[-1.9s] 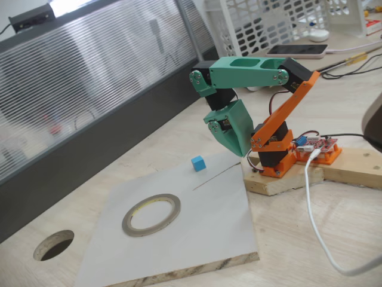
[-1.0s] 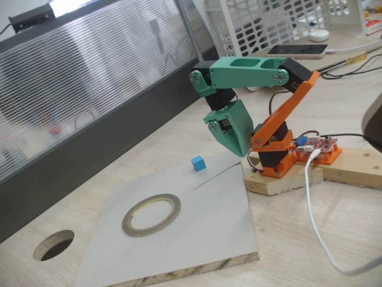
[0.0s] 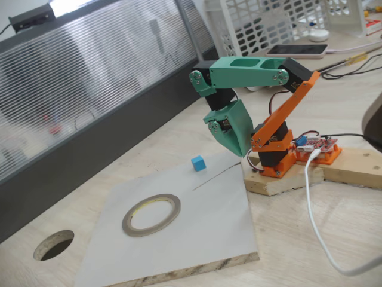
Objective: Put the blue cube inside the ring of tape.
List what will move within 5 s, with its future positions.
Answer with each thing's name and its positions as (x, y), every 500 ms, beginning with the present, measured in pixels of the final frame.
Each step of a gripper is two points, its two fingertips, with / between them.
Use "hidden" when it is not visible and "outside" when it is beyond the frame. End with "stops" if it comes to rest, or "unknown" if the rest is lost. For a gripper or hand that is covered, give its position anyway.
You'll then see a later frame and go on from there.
green robot gripper: (244, 155)/(247, 154) (235, 145)/(238, 144) (215, 141)/(218, 139) (199, 149)/(202, 148) (187, 157)/(190, 155) (186, 155)/(188, 154) (187, 153)/(190, 152) (187, 153)/(190, 152) (186, 153)/(190, 152) (181, 151)/(190, 152) (175, 149)/(190, 152)

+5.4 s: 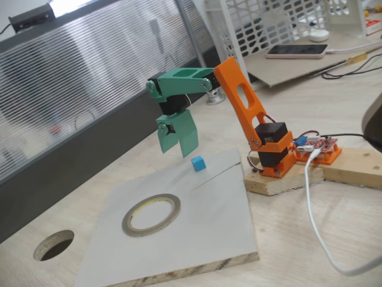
green robot gripper: (171, 148)/(190, 152) (181, 153)/(201, 153) (192, 163)/(211, 160) (190, 157)/(208, 158) (190, 157)/(208, 158) (190, 157)/(208, 158) (193, 160)/(212, 161) (190, 163)/(209, 164) (187, 164)/(207, 165) (190, 166)/(207, 165) (197, 167)/(208, 165)

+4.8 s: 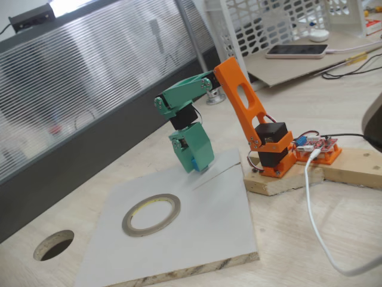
blue cube: (199, 164) (205, 164) (204, 162) (198, 159) (188, 162) (177, 165) (173, 170) (176, 177) (174, 181) (164, 183) (153, 186)
green robot gripper: (195, 167)/(207, 165) (200, 167)/(208, 165) (199, 164)/(208, 162) (192, 162)/(202, 160) (182, 168)/(193, 165) (172, 174)/(184, 170) (167, 180)/(180, 176) (171, 187)/(184, 182) (169, 191)/(181, 186) (158, 193)/(171, 189) (147, 195)/(160, 192)

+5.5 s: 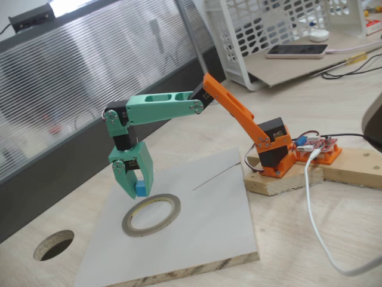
blue cube: (142, 188) (146, 193) (150, 199) (150, 200) (149, 201) (153, 206) (157, 209) stops
green robot gripper: (135, 197)/(149, 194) (140, 203)/(153, 199) (144, 209)/(158, 204) (145, 210)/(159, 204) (143, 211)/(157, 205) (136, 215)/(160, 208) (130, 213)/(160, 205) (125, 204)/(156, 198) (125, 195)/(151, 191) (137, 187)/(150, 184) (161, 176)/(163, 175)

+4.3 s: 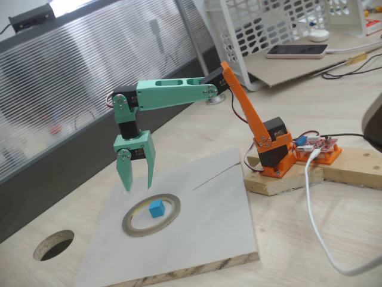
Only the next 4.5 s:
green robot gripper: (129, 191)/(149, 187) (148, 181)/(151, 180) (180, 169)/(182, 168) (210, 168)/(213, 167) (224, 168)/(227, 167) (238, 168)/(241, 166) (244, 168)/(247, 166) stops

